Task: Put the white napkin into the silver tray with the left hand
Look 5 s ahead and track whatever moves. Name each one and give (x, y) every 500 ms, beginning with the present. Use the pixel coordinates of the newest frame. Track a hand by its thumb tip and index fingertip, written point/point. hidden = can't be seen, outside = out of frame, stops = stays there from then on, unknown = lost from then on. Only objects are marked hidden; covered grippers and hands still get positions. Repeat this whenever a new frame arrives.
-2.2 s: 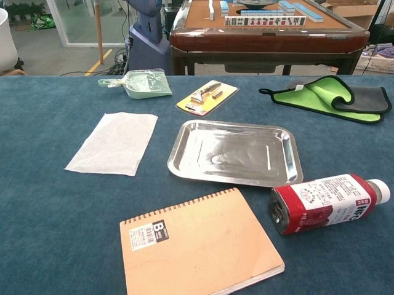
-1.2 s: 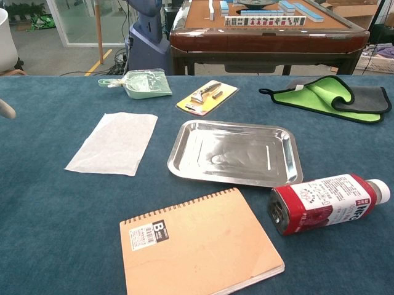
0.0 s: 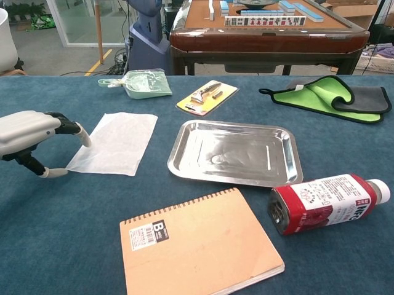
white napkin: (115, 143) (115, 143) (116, 143) (117, 141) (120, 140) (122, 139) (124, 135) (125, 128) (139, 118) (197, 110) (235, 127)
left robot hand: (68, 171)/(89, 146) (71, 173)/(90, 148) (72, 170)/(89, 147) (75, 170)/(92, 148) (79, 170)/(96, 150) (86, 164)/(98, 149) (92, 154)/(95, 145) (95, 142)/(89, 138) (111, 124)/(105, 121) (161, 111)/(154, 108) (191, 126)/(186, 122)

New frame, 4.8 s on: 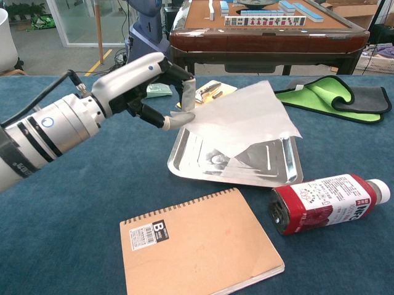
white napkin: (240, 118) (227, 141) (212, 141) (209, 151) (217, 156) (215, 153) (208, 147) (201, 143) stops
left robot hand: (195, 116)/(188, 112) (187, 141)/(182, 137) (174, 144)/(168, 140) (170, 149)/(164, 146) (174, 158)/(193, 152) (169, 150)/(191, 143) (160, 137)/(185, 127) (154, 124)/(181, 104) (144, 122)/(163, 98) (138, 108)/(142, 91) (159, 131)/(152, 119)

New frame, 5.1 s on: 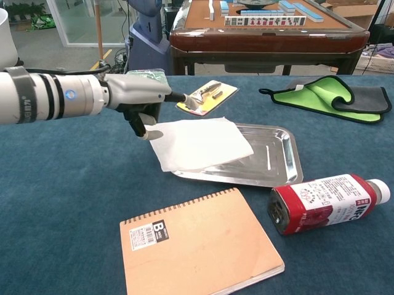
white napkin: (198, 144) (198, 144) (198, 144) (209, 150) (222, 158) (228, 162) (228, 162) (229, 161) (228, 157) (230, 154) (229, 152)
left robot hand: (163, 134)/(153, 124) (184, 145)/(176, 135) (184, 149)/(177, 138) (192, 161)/(186, 149) (199, 161)/(194, 149) (196, 153)/(191, 141) (166, 157)/(162, 145) (164, 164)/(160, 152) (164, 160)/(161, 148) (168, 155)/(165, 144) (168, 152)/(164, 140)

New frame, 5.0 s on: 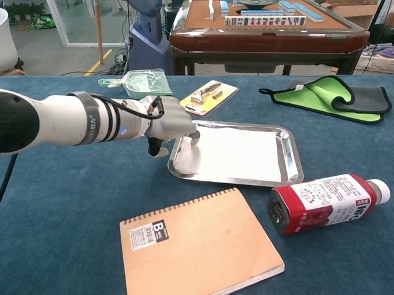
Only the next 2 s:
left robot hand: (168, 152)/(164, 140) (159, 141)/(155, 129) (92, 108)/(85, 97) (29, 106)/(22, 103) outside

